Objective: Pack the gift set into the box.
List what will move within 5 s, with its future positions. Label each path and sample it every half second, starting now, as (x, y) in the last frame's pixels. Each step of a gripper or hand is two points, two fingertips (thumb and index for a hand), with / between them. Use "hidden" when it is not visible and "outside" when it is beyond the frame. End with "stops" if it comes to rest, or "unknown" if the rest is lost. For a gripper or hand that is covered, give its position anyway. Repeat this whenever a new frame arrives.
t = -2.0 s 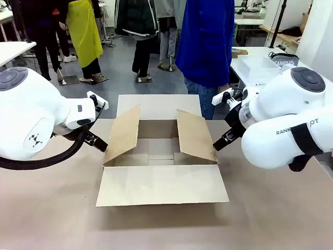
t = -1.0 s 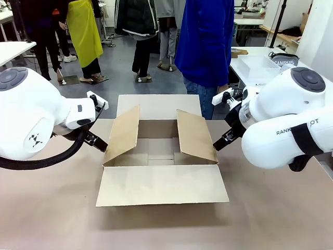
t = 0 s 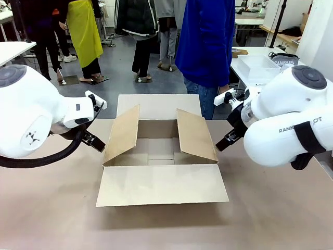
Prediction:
grey zippered pouch: (284, 61) (284, 61) (284, 61) (284, 61) (285, 61) (291, 35) hidden hidden hidden hidden hidden
hand on the right: outside outside outside (249, 56)/(257, 54) (277, 61)/(287, 56) (283, 41)/(291, 37) (260, 42)/(267, 41) outside outside outside outside
robot's left gripper: (100, 149)/(82, 138) (61, 121)/(41, 120) outside outside outside (104, 109)/(84, 115) (103, 103)/(83, 111) (120, 120)/(92, 121) (123, 119)/(95, 120) (141, 124)/(114, 122) (142, 128)/(115, 125)
robot's right gripper: (238, 137)/(220, 149) (276, 126)/(261, 124) outside outside outside (234, 120)/(216, 117) (219, 130)/(198, 134) (213, 136)/(187, 135) (209, 133)/(184, 129) stops

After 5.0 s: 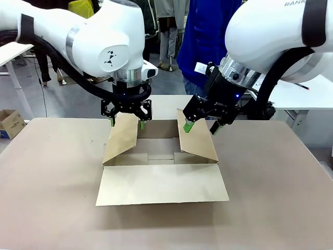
robot's left gripper: (142, 128)/(115, 125) (136, 131)/(110, 128) (125, 125)/(97, 121) (105, 116)/(75, 113) (87, 114)/(58, 114) (81, 128)/(54, 133) (84, 126)/(57, 129) stops
robot's right gripper: (211, 133)/(186, 130) (211, 133)/(186, 130) (211, 133)/(186, 130) (211, 133)/(186, 130) (211, 133)/(186, 130) (211, 133)/(186, 130) (206, 127)/(180, 124) (197, 122)/(172, 120) (198, 131)/(174, 131) (210, 121)/(185, 120) (240, 121)/(216, 112)

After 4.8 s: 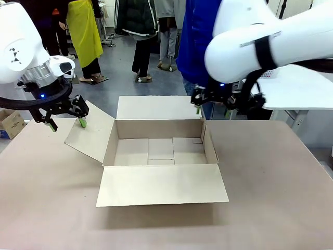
white plastic basket: (259, 68) (259, 68) (253, 61) (238, 58) (221, 59) (206, 64) (194, 70) (175, 84) (159, 115) (158, 147) (158, 147)
grey zippered pouch: hidden (265, 63) (260, 56) (246, 54) (228, 56) (213, 61) (200, 69) (180, 87) (165, 121) (163, 158) (163, 158)
small white case: hidden hidden (243, 50) (235, 52) (223, 53) (213, 57) (201, 63) (192, 77) (178, 107) (175, 141) (175, 141)
white marker with black cap: hidden hidden hidden hidden hidden hidden hidden hidden (131, 121) (133, 152) (133, 152)
black pen with red tip: hidden hidden hidden hidden hidden hidden (170, 76) (148, 91) (129, 123) (130, 155) (130, 155)
hand on the left: outside (266, 69)/(264, 76) (255, 62)/(252, 69) (226, 55)/(226, 64) (195, 51)/(197, 61) (178, 52)/(176, 63) (166, 55)/(160, 69) (144, 65)/(136, 74) (125, 95)/(116, 104) (132, 122)/(118, 134) outside
hand on the right: outside (245, 54)/(250, 55) (239, 48)/(249, 48) (234, 44)/(247, 46) (226, 46)/(239, 48) (221, 51)/(231, 54) (221, 60)/(225, 64) (211, 72)/(215, 82) (197, 101)/(204, 114) (189, 118)/(200, 137) (198, 111)/(203, 121)
robot's right gripper: (227, 117)/(201, 112) (250, 132)/(229, 119) stops

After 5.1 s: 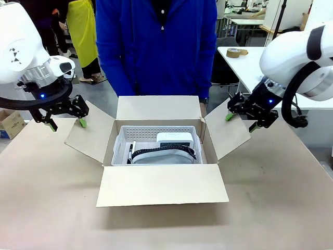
hand on the left: outside outside (119, 108)/(117, 113) (106, 107)/(101, 109) (117, 120)/(112, 123) (121, 133)/(116, 144) (115, 144)/(110, 165) (123, 147)/(111, 166) (145, 114)/(129, 117) (143, 116)/(128, 127) (143, 117)/(127, 129)
hand on the right: (201, 113)/(204, 119) outside (203, 111)/(207, 118) (212, 110)/(220, 124) (201, 120)/(209, 129) (194, 125)/(194, 126) (194, 124)/(182, 120) (177, 123)/(186, 123) (189, 144)/(202, 156) (185, 125)/(198, 137) (185, 119)/(197, 132)
robot's left gripper: (83, 126)/(56, 129) (41, 92)/(24, 108) (0, 90)/(5, 114) outside (0, 86)/outside outside outside outside outside outside (24, 84)/(32, 102)
robot's right gripper: (249, 131)/(228, 119) (271, 101)/(259, 79) (305, 123)/(310, 95) (302, 105)/(304, 75) (303, 108)/(305, 78) (303, 108)/(305, 78) (303, 108)/(305, 78) (303, 108)/(305, 78) (303, 108)/(305, 78) (303, 108)/(305, 78) (279, 105)/(279, 78)

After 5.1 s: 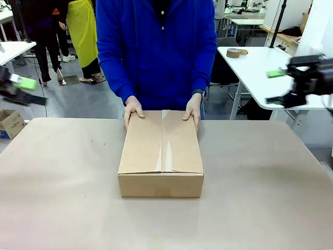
hand on the left: (143, 117)/(127, 129) (143, 117)/(127, 129) (143, 117)/(127, 129) (143, 117)/(127, 129) (143, 117)/(127, 129) (143, 117)/(127, 129) (143, 117)/(127, 129) (143, 117)/(127, 129) (142, 112)/(129, 121) outside outside
hand on the right: (185, 119)/(197, 132) (185, 119)/(197, 132) (185, 119)/(197, 132) (185, 119)/(197, 131) (185, 119)/(197, 131) (185, 119)/(197, 131) (185, 119)/(197, 131) (185, 119)/(197, 131) (187, 113)/(195, 123) (192, 112)/(196, 117) (205, 97)/(209, 99)
robot's left gripper: (37, 88)/(47, 102) (80, 107)/(89, 102) (85, 114)/(96, 108) (115, 136)/(122, 121) (126, 143)/(132, 125) (143, 149)/(145, 129) stops
robot's right gripper: (263, 101)/(263, 76) (213, 96)/(216, 89) (198, 109)/(200, 116) (183, 132)/(181, 147) (179, 133)/(177, 148) (175, 137)/(174, 152) (175, 137)/(177, 152) (181, 135)/(181, 149) stops

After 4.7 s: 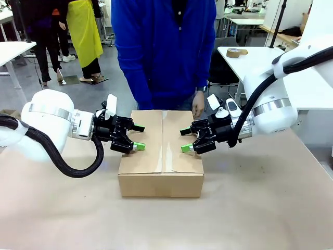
roll of brown tape: (234, 53) (237, 50) (240, 48) (225, 55) (199, 68) (183, 71) (174, 83) (169, 90) (166, 96) (165, 100) (165, 100)
hand on the left: outside outside (199, 91)/(194, 95) (196, 79)/(192, 88) (191, 61)/(189, 78) (173, 78)/(174, 83) (168, 108)/(164, 115) (165, 141)/(159, 149) (163, 175)/(156, 184) (176, 186)/(163, 190) (184, 174)/(168, 191)
hand on the right: (194, 114)/(197, 117) (212, 85)/(217, 87) (230, 56)/(237, 56) (227, 54)/(230, 56) (210, 69)/(206, 78) (182, 56)/(184, 69) (173, 67)/(180, 80) (169, 78)/(177, 90) (167, 89)/(175, 100) (166, 95)/(174, 105) (166, 95)/(174, 105)

